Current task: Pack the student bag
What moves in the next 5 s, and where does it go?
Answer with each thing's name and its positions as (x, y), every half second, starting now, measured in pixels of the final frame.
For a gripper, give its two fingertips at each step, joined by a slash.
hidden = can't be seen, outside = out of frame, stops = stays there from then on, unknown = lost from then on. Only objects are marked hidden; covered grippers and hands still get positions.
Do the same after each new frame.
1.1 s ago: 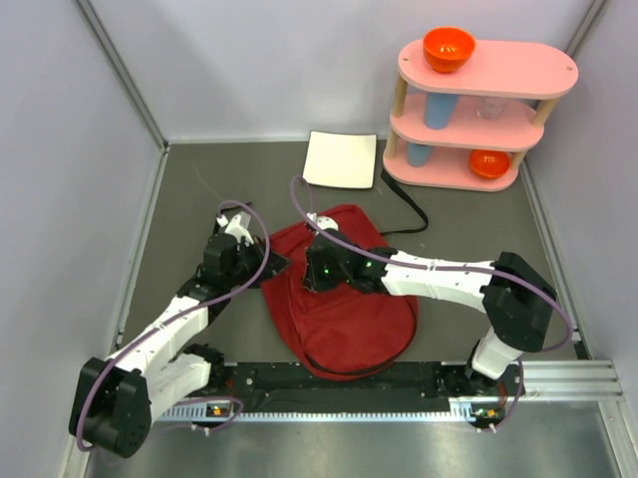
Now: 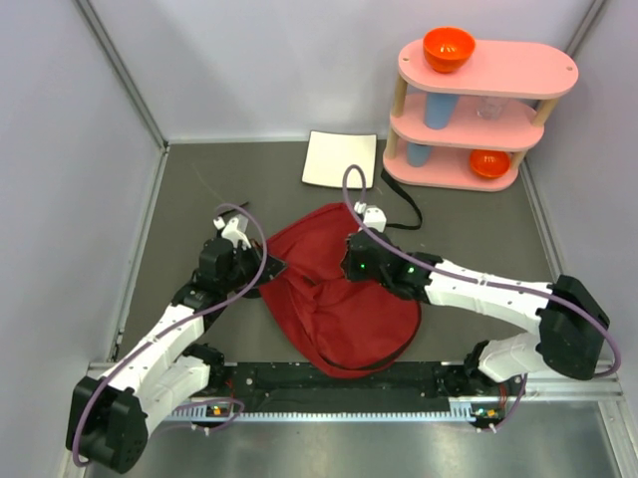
left gripper: (286, 268)/(286, 264) (289, 269)/(289, 265) (289, 269)/(289, 265) (289, 269)/(289, 265) (293, 279)/(274, 262) (298, 289)/(260, 260) (302, 291)/(281, 272) (301, 291)/(301, 287) (298, 290)/(298, 286) (295, 290)/(294, 286) (296, 286)/(295, 282)
right gripper: (343, 268)/(346, 274) (317, 266)/(328, 279) (305, 282)/(316, 298) (322, 293)/(327, 296) (320, 292)/(324, 295) (318, 291)/(322, 294) (319, 291)/(323, 294) (324, 287)/(328, 290) (342, 273)/(346, 278) (363, 261)/(367, 266) (379, 256)/(383, 262)

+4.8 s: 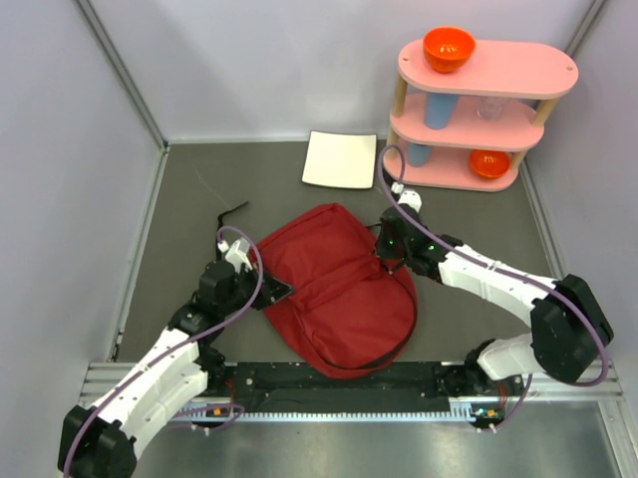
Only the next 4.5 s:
red backpack: (336, 291) (340, 288) (340, 267) (340, 267) (341, 267) stops
left gripper: (293, 291)/(292, 287) (301, 277)/(298, 272) (316, 238)/(292, 204) (297, 265)/(276, 237) (310, 276)/(284, 244) (299, 269)/(276, 236) (281, 260)/(264, 225) (269, 254)/(254, 217) (265, 251)/(247, 216) (261, 249)/(241, 214)
right gripper: (376, 254)/(380, 258) (382, 258)/(386, 266) (391, 234)/(382, 273) (404, 233)/(384, 267) (391, 230)/(373, 264) (420, 218)/(399, 251) (459, 204)/(434, 236) (478, 202)/(453, 232) (466, 215)/(451, 243) (457, 226)/(449, 253)

